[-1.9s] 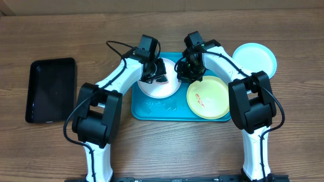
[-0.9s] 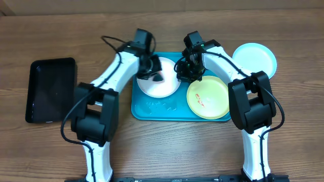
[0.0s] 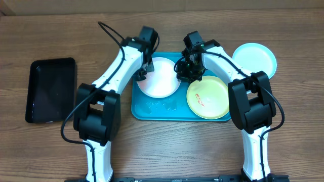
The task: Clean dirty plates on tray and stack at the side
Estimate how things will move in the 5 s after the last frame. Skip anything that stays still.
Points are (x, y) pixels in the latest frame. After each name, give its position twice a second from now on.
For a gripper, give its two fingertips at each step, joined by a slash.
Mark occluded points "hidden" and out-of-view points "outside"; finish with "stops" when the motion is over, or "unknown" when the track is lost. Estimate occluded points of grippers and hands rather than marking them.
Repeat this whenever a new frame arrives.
white plate: (159, 78) (159, 78) (159, 78) (161, 74) (159, 64) (157, 53) (180, 52) (224, 47) (250, 54) (254, 62) (254, 62)
green and pink sponge: (143, 75) (160, 74) (151, 81) (131, 67) (103, 61) (76, 67) (72, 69) (73, 68) (77, 67) (79, 66) (79, 66)
robot's left gripper: (138, 71)/(138, 71) (161, 72)/(161, 72) (147, 78)/(147, 78) (130, 62)/(130, 62) (97, 57)/(97, 57) (68, 65)/(68, 65) (68, 65)/(69, 65) (70, 65)/(70, 65) (73, 62)/(73, 62) (76, 62)/(76, 61) (76, 61)/(76, 61)
robot's right gripper: (182, 81)/(182, 81) (182, 81)/(182, 81) (182, 81)/(182, 81) (182, 80)/(182, 80) (180, 61)/(180, 61) (171, 52)/(171, 52) (169, 54)/(169, 54) (236, 52)/(236, 52) (279, 66)/(279, 66) (265, 60)/(274, 67) (213, 75)/(228, 72)

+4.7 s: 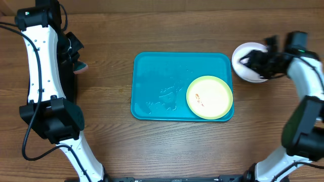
yellow plate: (210, 98) (210, 98) (209, 98) (206, 98) (202, 98) (198, 94) (184, 89) (174, 89) stops
green and pink sponge: (79, 66) (80, 65) (80, 65) (80, 65) (83, 63) (98, 60) (132, 67) (161, 79) (166, 85) (173, 90) (169, 90)
robot's left gripper: (76, 61)/(76, 61) (76, 61)/(76, 61) (77, 61)/(77, 61) (77, 61)/(77, 61) (78, 61)/(78, 61) (93, 57)/(93, 57) (134, 60)/(135, 60) (163, 77)/(164, 77) (166, 79)/(166, 79) (175, 88)/(176, 88) (170, 90)/(171, 90)
robot's right gripper: (238, 62)/(249, 67) (214, 78)/(230, 73) (214, 88)/(228, 82) (216, 92)/(228, 88) (218, 94)/(225, 92) (221, 97)/(222, 97) (205, 88)/(205, 88) (194, 87)/(202, 88) (197, 87)/(200, 87) stops

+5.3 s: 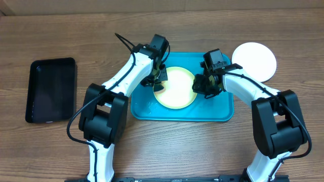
yellow plate: (175, 88) (175, 88) (175, 88) (174, 88) (171, 87) (162, 83) (163, 84) (165, 79) (172, 65) (176, 57) (175, 58)
green and pink sponge: (159, 85) (179, 82) (176, 87) (156, 79) (125, 74) (71, 84) (53, 97) (50, 101) stops
robot's left gripper: (156, 82)/(156, 82) (179, 78)/(179, 78) (172, 84)/(173, 84) (151, 79)/(152, 79) (123, 67)/(123, 67) (60, 80)/(60, 80) (46, 96)/(50, 91) (52, 93)/(56, 84) (50, 98)/(61, 76) stops
robot's right gripper: (198, 89)/(198, 89) (198, 89)/(198, 89) (198, 89)/(198, 89) (196, 89)/(196, 89) (195, 84)/(195, 84) (184, 80)/(184, 80) (186, 81)/(186, 81) (187, 80)/(187, 80) (191, 62)/(191, 62) (188, 50)/(188, 50) (182, 53)/(182, 53)

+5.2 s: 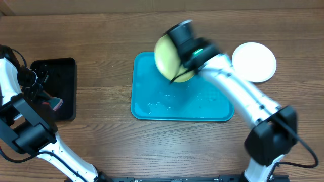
yellow plate: (175, 58) (239, 46) (254, 62) stops
robot's right gripper: (201, 50)/(201, 50) (269, 60)/(269, 60) (267, 66)/(276, 74) (260, 59)/(277, 74) (246, 90)/(268, 103) (247, 92)/(269, 105) (229, 87)/(253, 87) (224, 106)/(251, 100) (220, 106)/(245, 97) (222, 108)/(247, 100) (228, 104)/(254, 99)

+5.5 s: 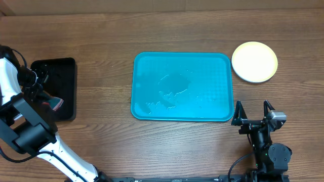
robot's left gripper: (50, 98)/(61, 76) (50, 98)/(61, 76) (50, 98)/(61, 76) (49, 100)/(60, 78) (36, 75)/(52, 52) (79, 72)/(106, 66) (83, 101)/(110, 99) (86, 105)/(113, 104) (86, 108)/(113, 106) (85, 107)/(112, 106) (88, 106)/(115, 107)

